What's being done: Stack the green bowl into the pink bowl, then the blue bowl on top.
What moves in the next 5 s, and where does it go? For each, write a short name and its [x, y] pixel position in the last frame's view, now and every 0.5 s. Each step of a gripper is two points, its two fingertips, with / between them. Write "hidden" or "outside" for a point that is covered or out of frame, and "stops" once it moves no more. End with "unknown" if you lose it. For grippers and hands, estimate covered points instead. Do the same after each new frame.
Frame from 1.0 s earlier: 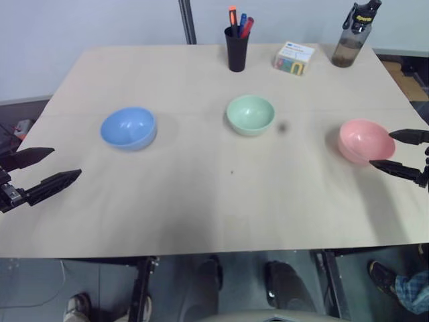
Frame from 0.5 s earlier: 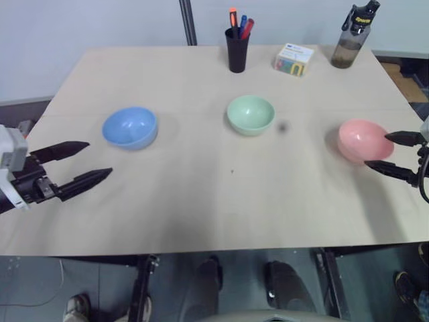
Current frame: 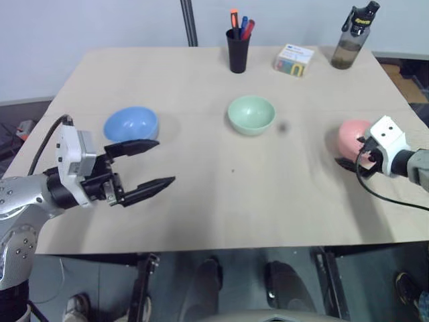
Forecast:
pink bowl: [366, 142] [368, 137] [267, 168] [232, 159] stops
green bowl: [251, 115] [251, 115] [249, 116] [249, 116] [245, 117] [243, 116] [251, 95] [228, 156] stops
blue bowl: [130, 128] [130, 128] [130, 128] [130, 128] [124, 130] [121, 131] [121, 131] [126, 129] [124, 127] [122, 125] [122, 123]
left gripper: [160, 143]/[176, 177] [178, 142]/[192, 180] [174, 145]/[190, 180] [166, 146]/[184, 181] [159, 147]/[179, 181] [139, 153]/[164, 187] [139, 150]/[165, 184] [123, 142]/[153, 168] [126, 136]/[147, 156] [130, 130]/[140, 144] [136, 134]/[139, 139]
right gripper: [357, 139]/[334, 159] [349, 142]/[340, 149] [263, 182]/[255, 191] [235, 161]/[229, 192] [257, 104]/[253, 135] [242, 125]/[241, 133] [249, 117]/[247, 122] [224, 156]/[225, 174] [239, 141]/[235, 166] [255, 125]/[245, 157] [263, 119]/[251, 154]

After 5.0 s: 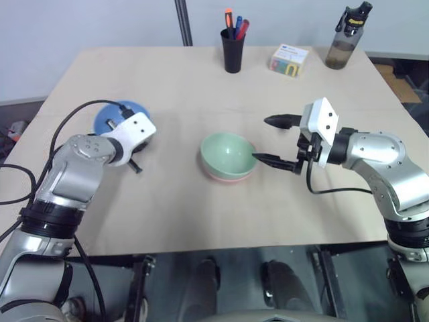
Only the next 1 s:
blue bowl: [122, 123] [210, 95] [239, 154]
left gripper: [136, 134]/[139, 139] [214, 122]/[220, 129] [234, 120]/[233, 155]
right gripper: [263, 119]/[251, 154] [314, 144]/[299, 176] [330, 148]/[312, 179]

